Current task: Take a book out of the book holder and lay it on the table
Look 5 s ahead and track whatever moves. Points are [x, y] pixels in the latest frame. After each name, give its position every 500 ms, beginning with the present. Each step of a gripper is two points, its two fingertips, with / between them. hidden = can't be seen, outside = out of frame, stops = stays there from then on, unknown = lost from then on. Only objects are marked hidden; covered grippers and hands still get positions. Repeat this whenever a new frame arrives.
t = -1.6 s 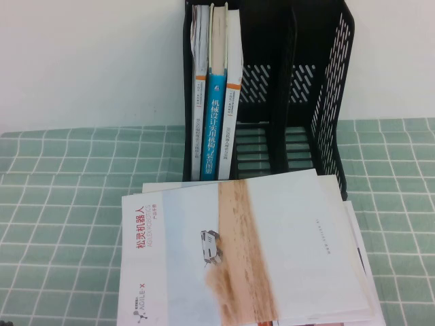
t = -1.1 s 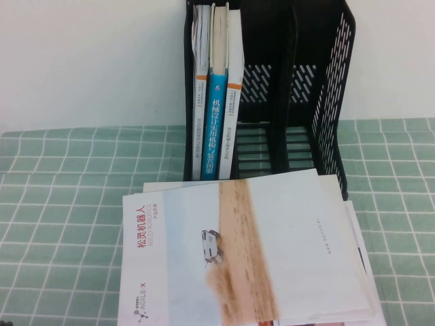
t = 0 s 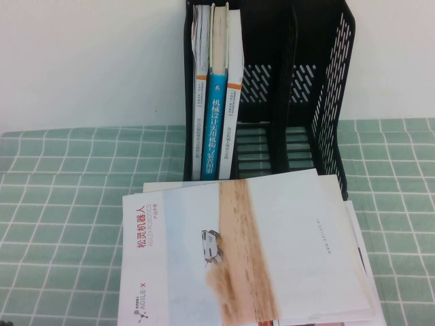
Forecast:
robot's left gripper: outside outside outside [1, 315]/[1, 315] outside outside [29, 182]/[29, 182] [161, 102]/[161, 102] [226, 125]/[226, 125] [221, 84]/[221, 84] [239, 91]/[239, 91]
robot's right gripper: outside outside outside outside outside outside outside [417, 68]/[417, 68] [273, 113]/[273, 113] [256, 133]/[272, 121] [229, 118]/[250, 106]

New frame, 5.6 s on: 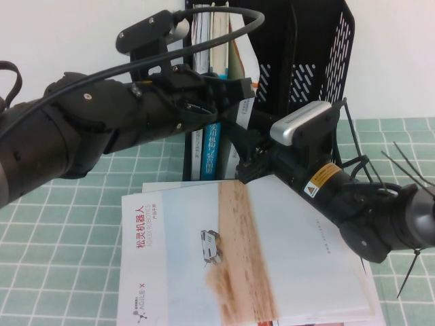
white book with orange trim: [239, 94] [244, 91] [247, 83] [271, 67] [273, 115] [225, 187] [205, 191] [199, 207] [198, 211] stops
blue hardcover book: [215, 94] [213, 93] [214, 93] [215, 94] [218, 93] [230, 93] [237, 92] stops
white book with orange trim: [199, 92] [197, 92] [198, 92] [199, 92] [201, 92] [210, 92] [215, 92] stops
robot's left gripper: [238, 94]/[238, 94] [258, 123]/[258, 123] [244, 70]/[244, 70] [236, 65]/[236, 65] [198, 68]/[198, 68] outside outside [124, 13]/[124, 13] [87, 11]/[87, 11] [22, 111]/[22, 111] [88, 183]/[88, 183]
robot's right gripper: [229, 124]/[249, 114] [238, 117]/[251, 113] [246, 95]/[261, 89] [278, 19]/[292, 12] [256, 37]/[266, 16] [215, 147]/[214, 129] [204, 98]/[204, 97] [200, 114]/[200, 114] [227, 36]/[227, 36] outside outside

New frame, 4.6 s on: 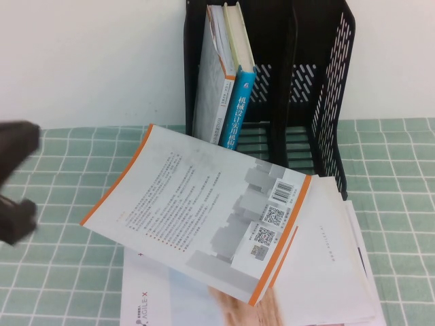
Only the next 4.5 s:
robot's left gripper: [43, 131]/[43, 131] [92, 189]/[92, 189] [92, 184]/[92, 184] [82, 187]/[82, 187] outside outside stops

